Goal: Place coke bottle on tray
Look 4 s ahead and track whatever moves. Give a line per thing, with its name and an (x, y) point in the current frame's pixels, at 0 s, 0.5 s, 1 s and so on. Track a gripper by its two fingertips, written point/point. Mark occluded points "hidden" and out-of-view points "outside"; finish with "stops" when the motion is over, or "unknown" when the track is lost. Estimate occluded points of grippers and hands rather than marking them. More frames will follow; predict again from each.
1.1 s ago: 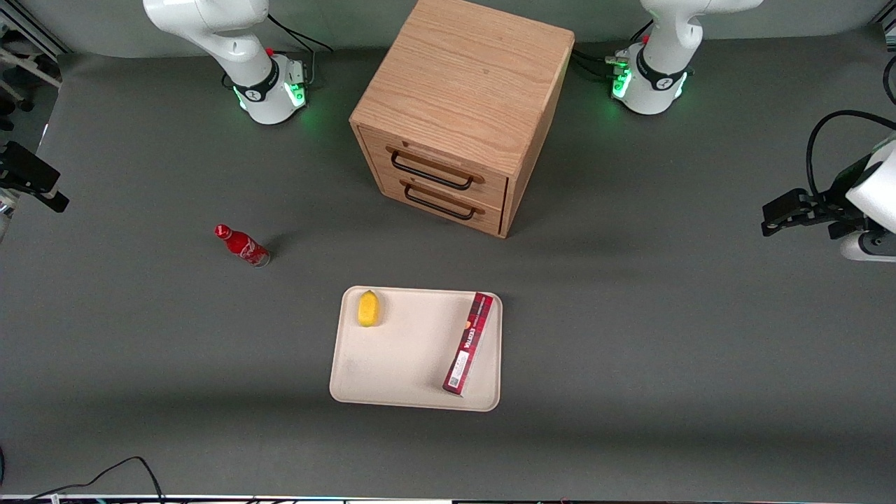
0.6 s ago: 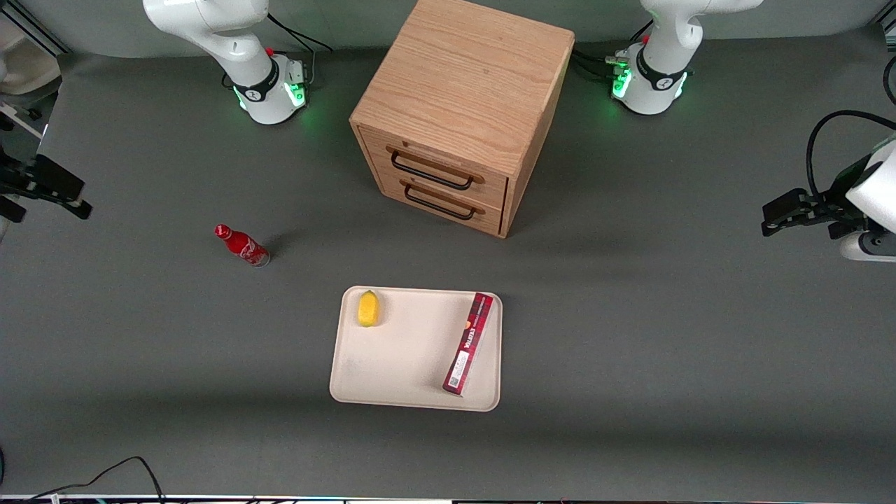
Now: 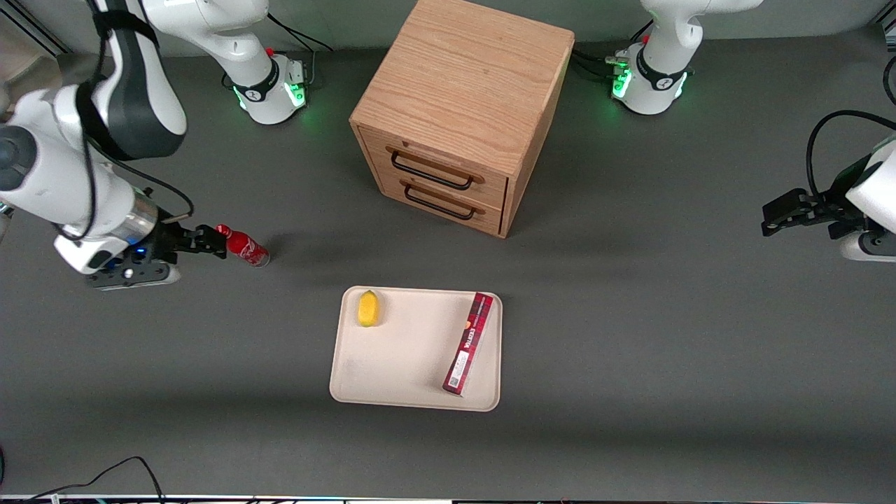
red coke bottle: (244, 246) (244, 246) (244, 247) (247, 261) (285, 306) (353, 342) (350, 361) stops
gripper: (177, 259)/(222, 254) (195, 243)/(235, 238) (216, 237)/(236, 235) (220, 248)/(233, 246) (256, 299)/(271, 297) (333, 331)/(348, 331) (328, 348)/(343, 348) (290, 339)/(335, 340) (143, 264)/(200, 264)

